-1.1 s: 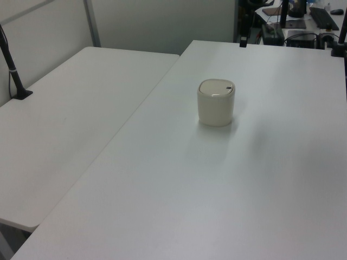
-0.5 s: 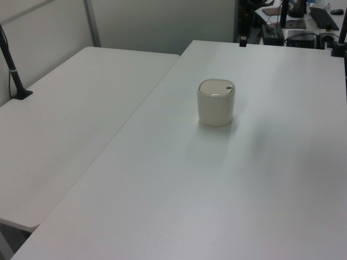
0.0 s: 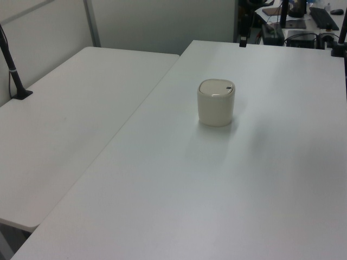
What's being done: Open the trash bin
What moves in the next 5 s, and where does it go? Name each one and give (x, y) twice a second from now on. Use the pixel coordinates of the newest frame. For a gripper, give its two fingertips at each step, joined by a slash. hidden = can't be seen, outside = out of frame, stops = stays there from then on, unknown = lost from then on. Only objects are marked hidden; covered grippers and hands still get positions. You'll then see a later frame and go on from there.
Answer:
gripper: (246, 38)/(242, 47) (246, 38)/(242, 46) (246, 38)/(242, 47) (246, 38)/(243, 47) (246, 38)/(243, 47) (245, 43)/(243, 47) (240, 47)/(240, 47) (230, 57)/(230, 57) (221, 78)/(221, 78) (217, 89)/(217, 89) (218, 90)/(218, 90)

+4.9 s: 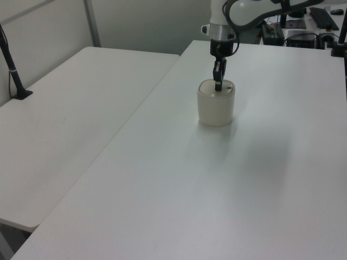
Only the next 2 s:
cream trash bin lid: (216, 87) (216, 88) (216, 87) (206, 74) (205, 72)
gripper: (218, 90)/(218, 90) (219, 91)/(219, 91) (218, 90)/(218, 90) (236, 56)/(235, 58) (250, 40)/(247, 49)

